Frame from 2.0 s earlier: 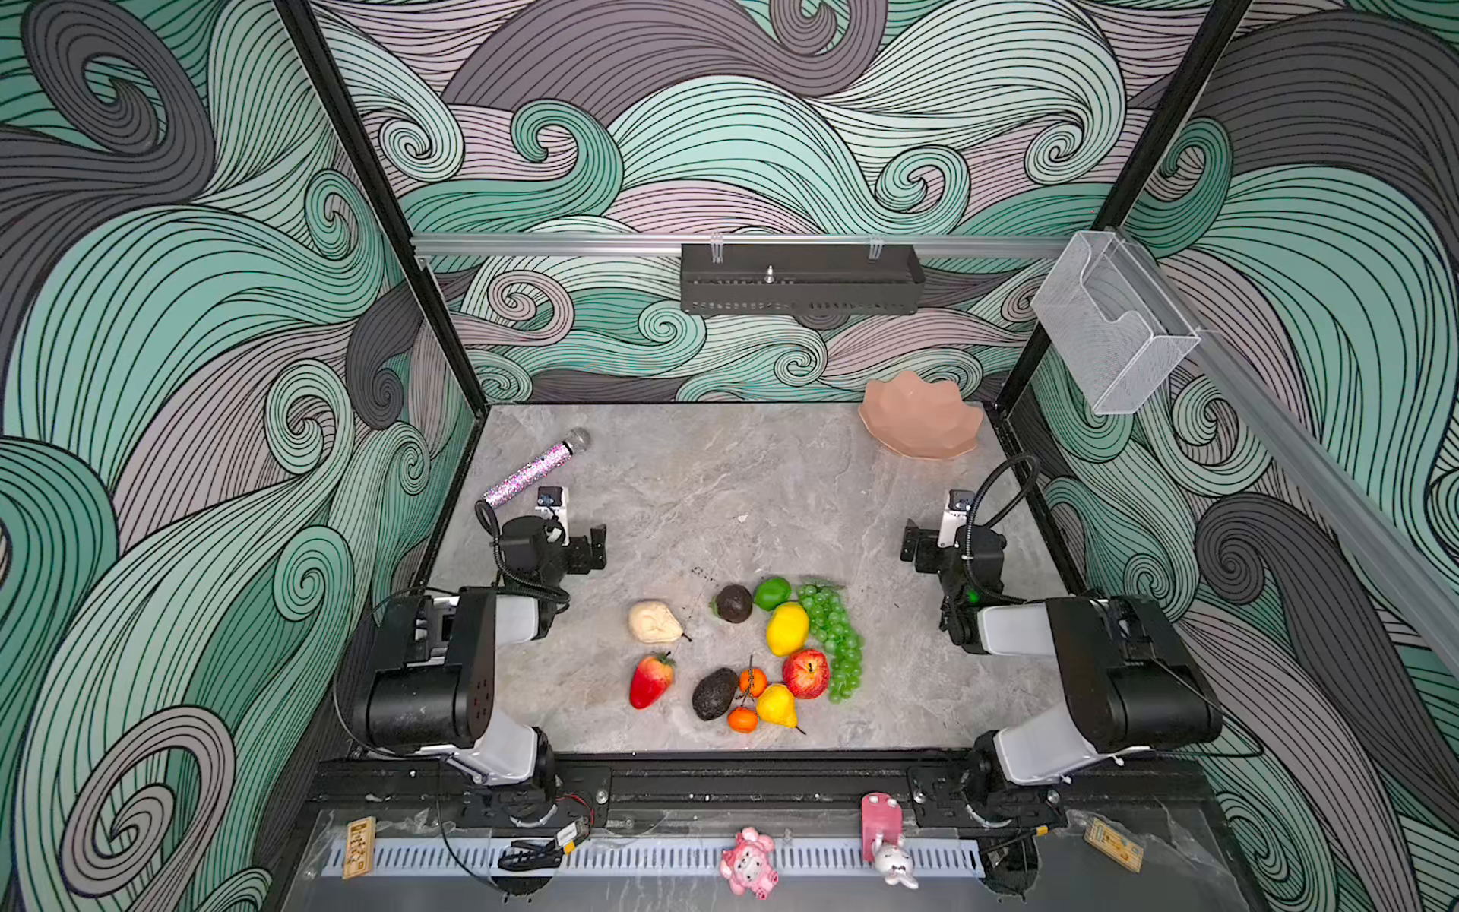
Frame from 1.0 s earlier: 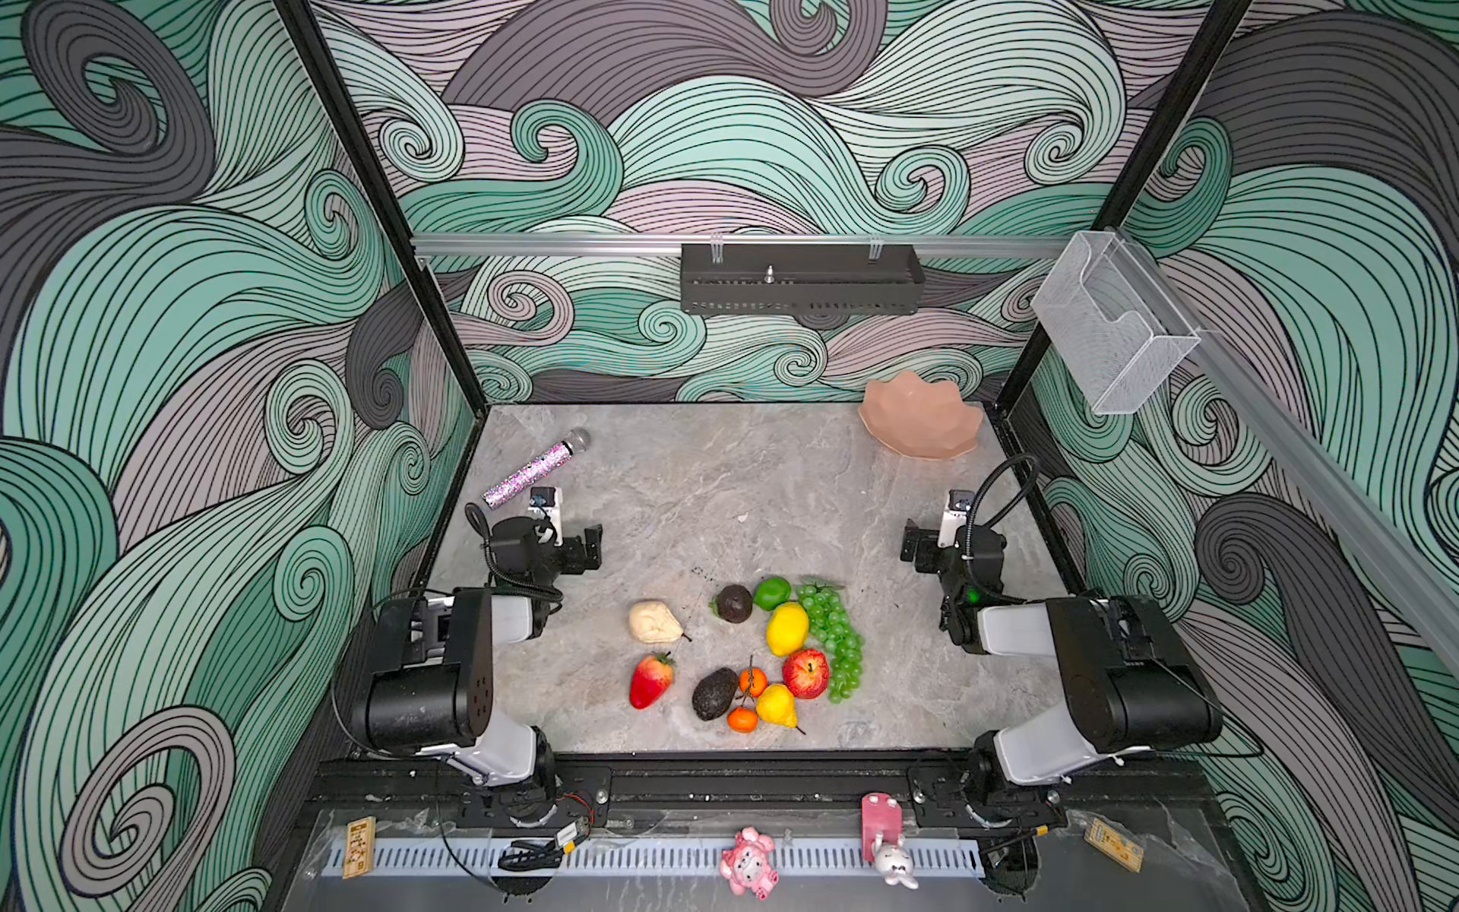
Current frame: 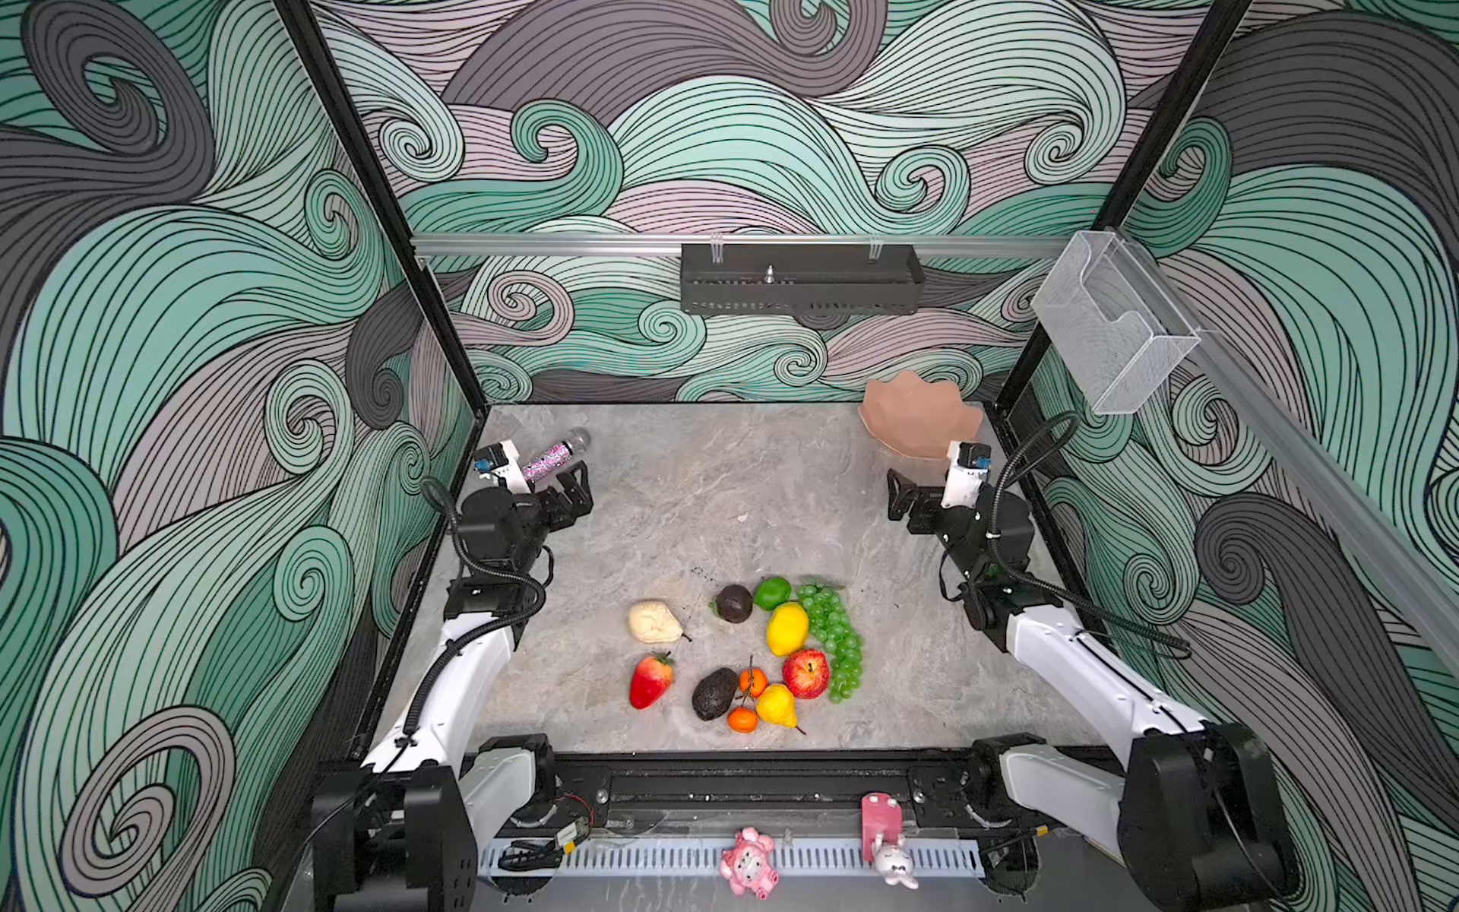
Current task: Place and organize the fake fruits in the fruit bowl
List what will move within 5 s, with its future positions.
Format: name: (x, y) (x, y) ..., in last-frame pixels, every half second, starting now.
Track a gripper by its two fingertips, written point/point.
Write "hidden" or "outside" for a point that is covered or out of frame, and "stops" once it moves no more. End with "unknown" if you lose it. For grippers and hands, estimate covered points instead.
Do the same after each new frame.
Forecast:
pink scalloped fruit bowl: (919, 415) (919, 415) (919, 415) (919, 415) (919, 415) (909, 419) (868, 434) (762, 471) (721, 506) stops
robot's left gripper: (533, 483)/(582, 465) (536, 531)/(579, 494) (545, 557)/(601, 531) (549, 569)/(609, 549) (547, 569)/(608, 550) (552, 567)/(612, 549) (557, 565)/(615, 546) (549, 561)/(604, 538) (549, 561)/(603, 537) (550, 562)/(604, 537) (569, 565)/(619, 542)
robot's right gripper: (891, 471)/(945, 473) (914, 444)/(947, 478) (924, 445)/(950, 481) (927, 439)/(943, 466) (933, 452)/(941, 469) (926, 467)/(929, 474) (899, 471)/(901, 475) (800, 497)/(803, 500) (771, 530)/(775, 533) (772, 526)/(788, 537) (841, 540)/(867, 555)

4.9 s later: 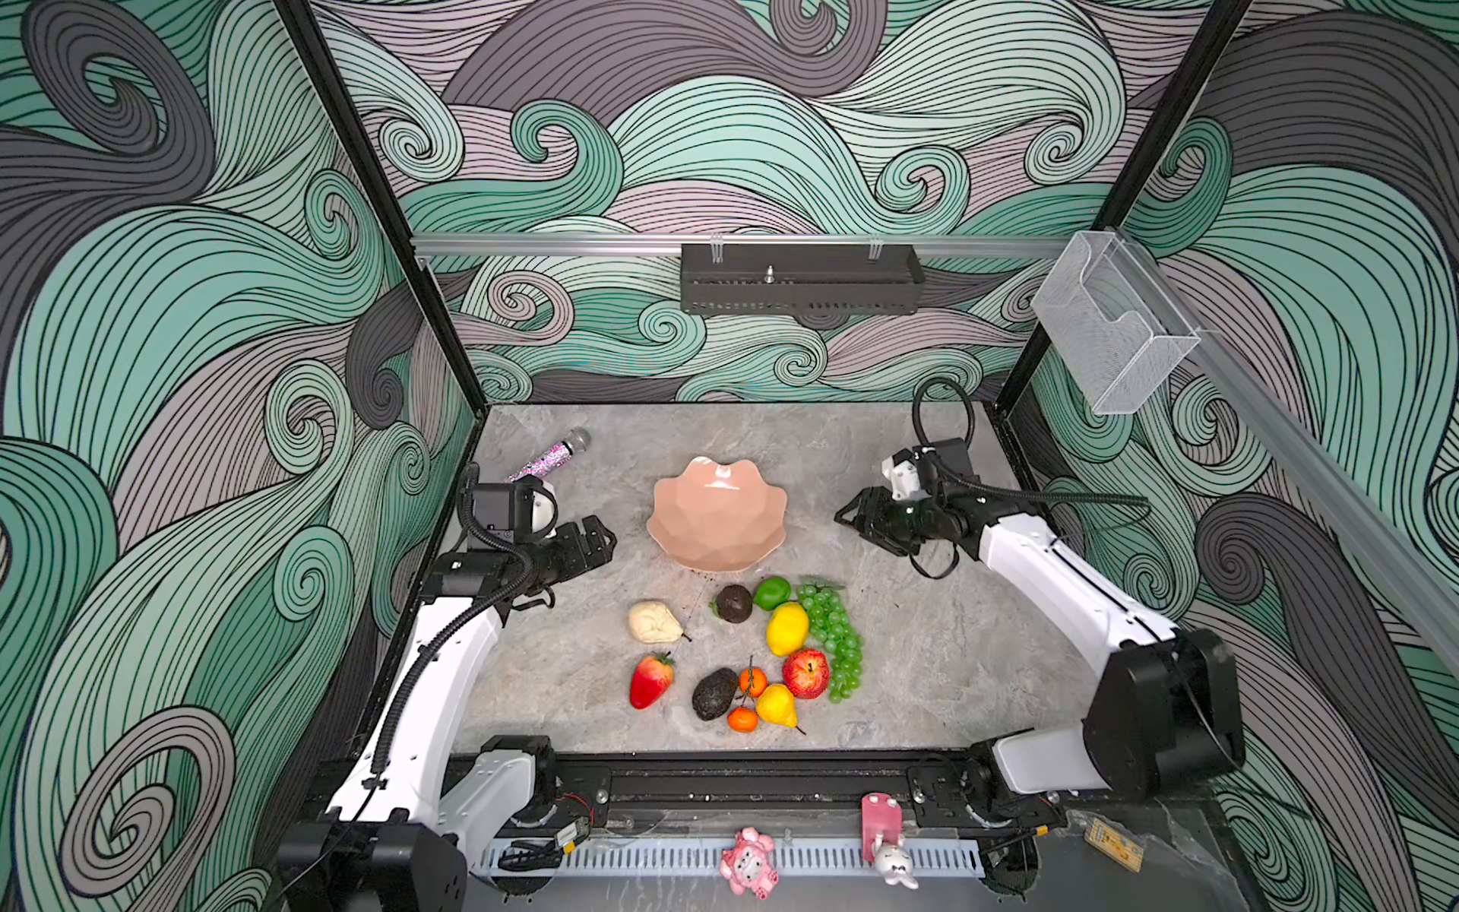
beige pear: (657, 622) (657, 622) (657, 622) (657, 621) (664, 595) (691, 549) (700, 564) (709, 573) (713, 576) (729, 543) (736, 522)
robot's left gripper: (565, 562)/(614, 539) (603, 621)/(656, 600) (623, 634)/(671, 606) (635, 635)/(672, 613) (647, 593)/(678, 569) (679, 558)/(701, 529) (693, 572)/(713, 543) (702, 581)/(722, 554) (701, 584)/(726, 555) (605, 563)/(653, 538) (526, 557)/(593, 547)
robot's right gripper: (835, 518)/(859, 533) (859, 574)/(899, 591) (853, 566)/(896, 581) (846, 575)/(890, 588) (823, 576)/(866, 586) (741, 578)/(774, 566) (702, 593)/(730, 574) (696, 584)/(722, 568) (696, 584)/(717, 571) (723, 539)/(747, 530) (721, 524)/(745, 514)

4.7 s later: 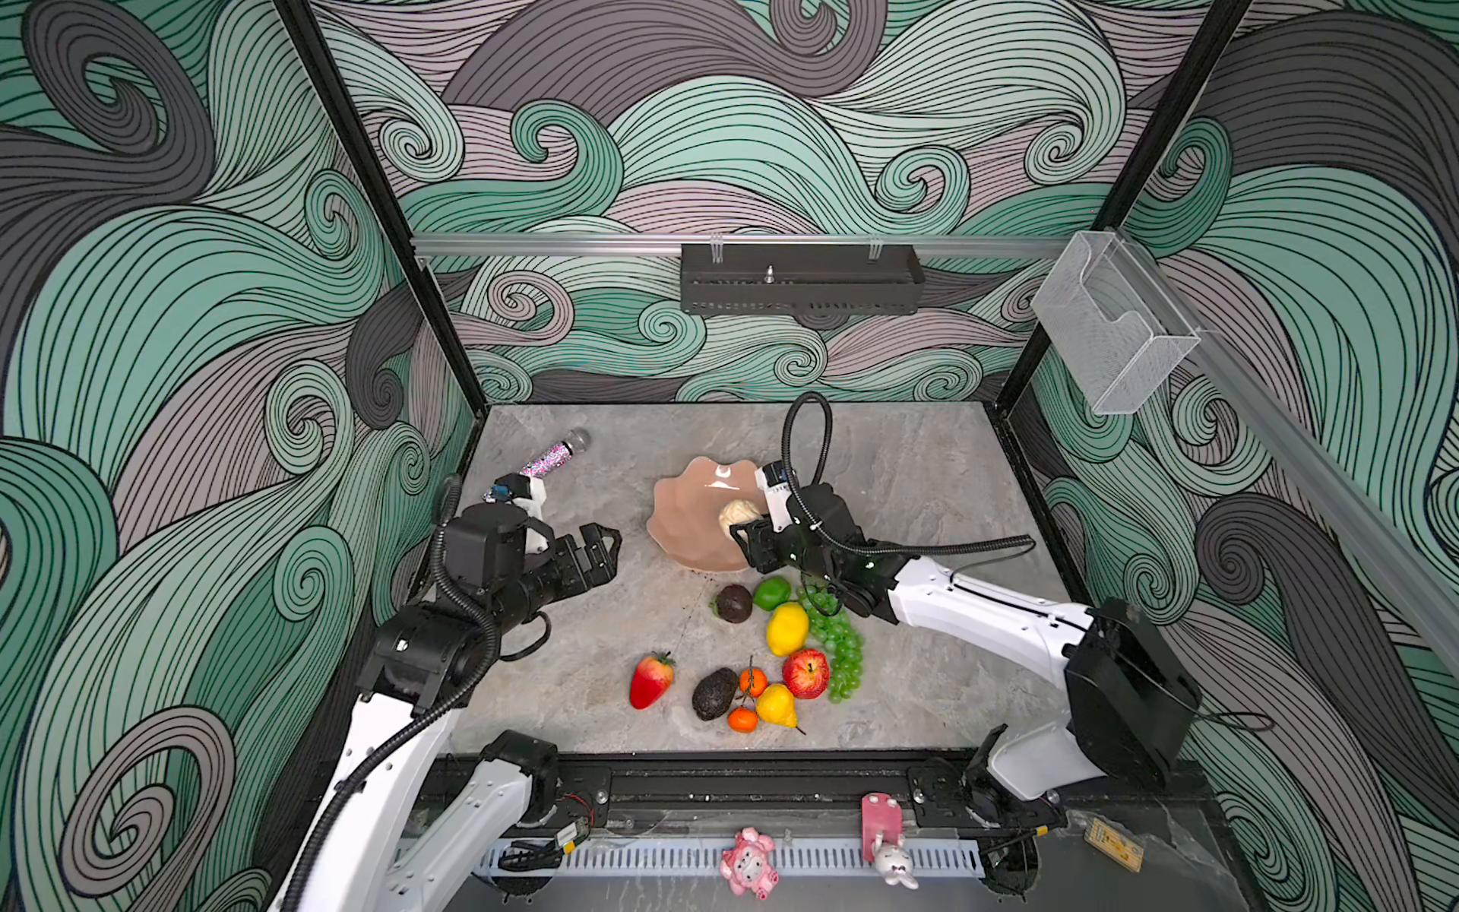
robot's left gripper: (562, 555)/(619, 536) (529, 572)/(596, 565) (528, 571)/(596, 567) (526, 571)/(595, 566) (525, 570)/(594, 565) (525, 570)/(595, 565) (529, 570)/(598, 564) (577, 579)/(637, 580) (646, 600)/(703, 607) stops
robot's right gripper: (732, 529)/(757, 520) (715, 529)/(739, 518) (719, 539)/(743, 527) (718, 540)/(747, 526) (716, 543)/(750, 526) (711, 537)/(751, 518) (741, 530)/(785, 512) (820, 627)/(866, 618) (835, 658)/(878, 658) (800, 691)/(835, 679) (792, 687)/(829, 674)

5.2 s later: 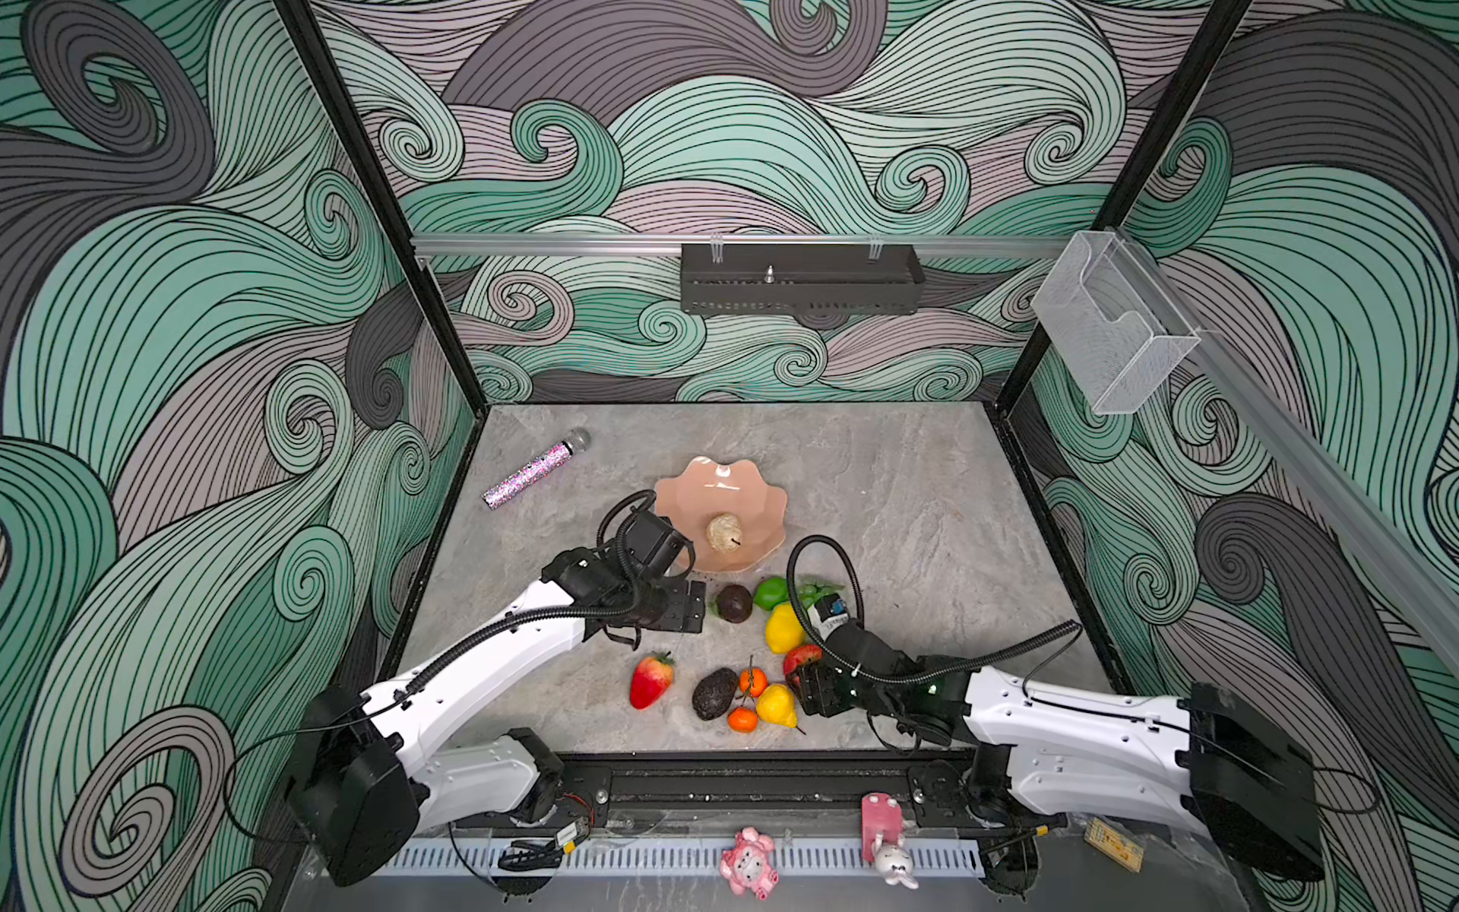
red apple: (807, 668) (808, 638) (805, 609) (782, 594) (769, 601) (762, 605) (761, 606) (761, 606) (766, 608) (754, 572) (726, 519)
robot's left gripper: (647, 609)/(703, 612) (649, 609)/(704, 613) (716, 570)/(755, 599) (761, 568)/(787, 621) (772, 585)/(788, 622) (762, 594)/(778, 628) (762, 595)/(778, 629) (762, 597)/(778, 630) (762, 598)/(779, 632) (707, 566)/(749, 616) (584, 557)/(648, 584)
robot's right gripper: (788, 680)/(826, 667) (794, 668)/(827, 656) (795, 606)/(824, 605) (776, 593)/(804, 590) (760, 601)/(787, 597) (776, 581)/(806, 567) (775, 586)/(790, 578) (771, 598)/(778, 593) (772, 599)/(774, 598) (772, 564)/(773, 563) (728, 501)/(729, 500)

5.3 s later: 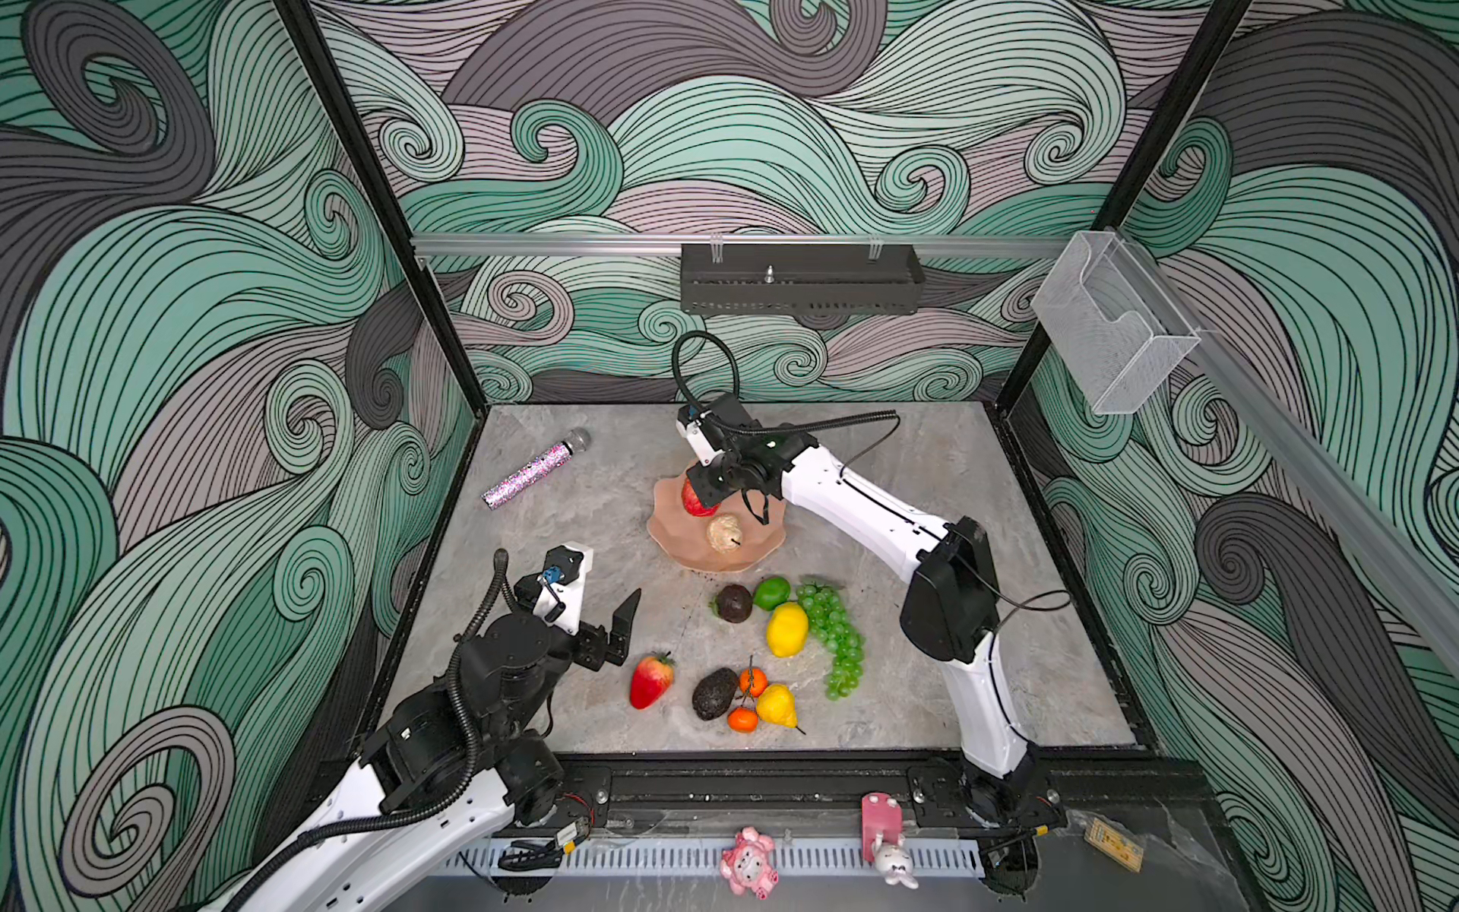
robot's left gripper: (576, 567)/(641, 591) (566, 566)/(633, 589) (567, 566)/(633, 589) (567, 566)/(634, 589) (569, 566)/(635, 589) (573, 568)/(640, 588) (592, 571)/(657, 589) (626, 642)/(687, 657) (630, 667)/(693, 677) (679, 684)/(729, 698) (694, 694)/(736, 705)
robot's right gripper: (703, 479)/(704, 478) (706, 479)/(707, 479) (708, 487)/(709, 486) (705, 493)/(713, 488) (701, 495)/(721, 483) (715, 489)/(744, 473) (798, 555)/(836, 539) (831, 625)/(868, 621) (827, 614)/(864, 612) (831, 622)/(868, 620) (832, 624)/(869, 623)

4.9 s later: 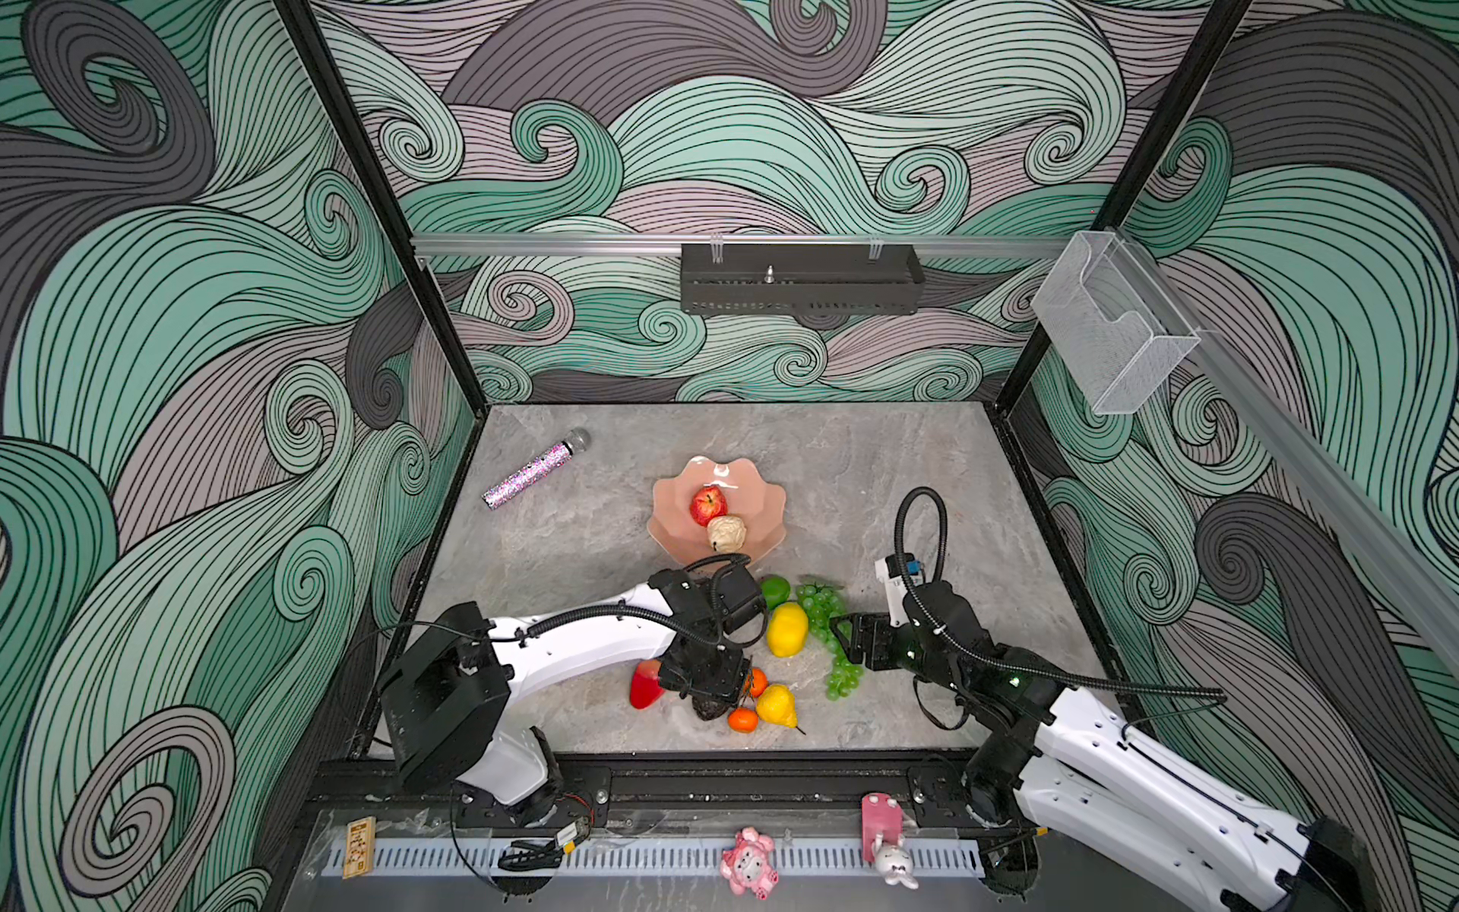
dark avocado: (716, 693) (716, 695) (730, 658) (745, 621) (764, 620) (770, 613) (766, 606) (765, 556) (761, 505) (754, 486) (747, 493)
robot's left gripper: (691, 691)/(736, 703) (697, 699)/(731, 709) (688, 668)/(717, 679) (722, 616)/(746, 633) (748, 615)/(767, 638) (757, 610)/(777, 635) (735, 595)/(772, 639) (625, 574)/(682, 586) stops
robot's right gripper: (831, 623)/(868, 622) (833, 622)/(870, 623) (827, 624)/(864, 627) (802, 611)/(832, 617) (771, 606)/(804, 610) (763, 608)/(786, 611) (759, 598)/(778, 601) (779, 505)/(798, 510) (760, 478)/(779, 482) (747, 480)/(765, 483) (740, 489)/(758, 492)

